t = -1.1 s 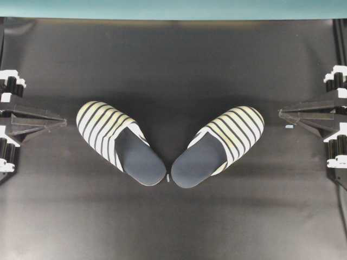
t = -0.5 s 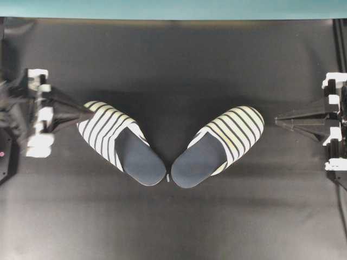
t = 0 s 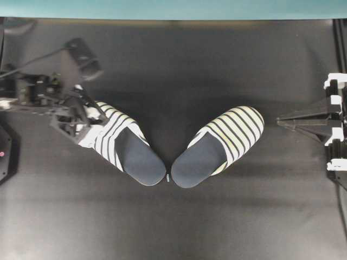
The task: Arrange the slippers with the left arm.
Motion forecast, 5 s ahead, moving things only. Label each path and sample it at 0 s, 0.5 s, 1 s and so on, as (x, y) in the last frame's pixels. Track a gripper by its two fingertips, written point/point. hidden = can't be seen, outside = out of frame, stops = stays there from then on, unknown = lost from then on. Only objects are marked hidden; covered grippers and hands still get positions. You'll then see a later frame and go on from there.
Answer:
striped slipper: (120, 142) (120, 142) (120, 142) (120, 142) (120, 141) (128, 134) (139, 133) (144, 136) (149, 139) (150, 138) (151, 136)
left gripper: (86, 110)/(92, 119) (101, 111)/(114, 128) (107, 114)/(119, 130) (110, 117)/(117, 127) (111, 119)/(116, 125) (124, 106)/(126, 112) (134, 105)/(136, 111) (140, 107)/(140, 116) (146, 110)/(145, 120) (163, 115)/(158, 130) (181, 119)/(172, 139)
right gripper: (277, 119)/(277, 123) (280, 121)/(280, 125) (284, 122)/(284, 126) stops

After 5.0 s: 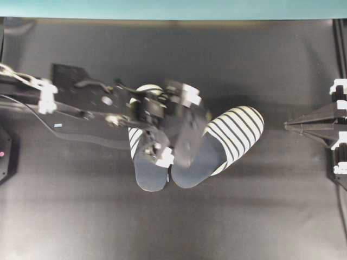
striped slipper: (220, 146) (220, 146) (218, 143) (212, 133) (207, 124) (201, 126) (197, 130) (197, 131) stops
left gripper: (180, 119)/(171, 139) (210, 125)/(199, 145) (212, 124)/(203, 140) (207, 112)/(202, 124) (202, 100)/(202, 108) (195, 102)/(197, 109) (191, 104)/(193, 114) (193, 102)/(195, 120) (190, 101)/(191, 125) (165, 104)/(165, 135) (140, 107)/(138, 144)
right gripper: (285, 124)/(285, 128) (284, 125)/(284, 128) (285, 125)/(285, 129) (286, 125)/(286, 129) (287, 126)/(287, 129) (287, 126)/(287, 129) (287, 126)/(287, 130) (287, 126)/(287, 130) (287, 126)/(287, 130) (289, 127)/(289, 131) (291, 127)/(291, 131)

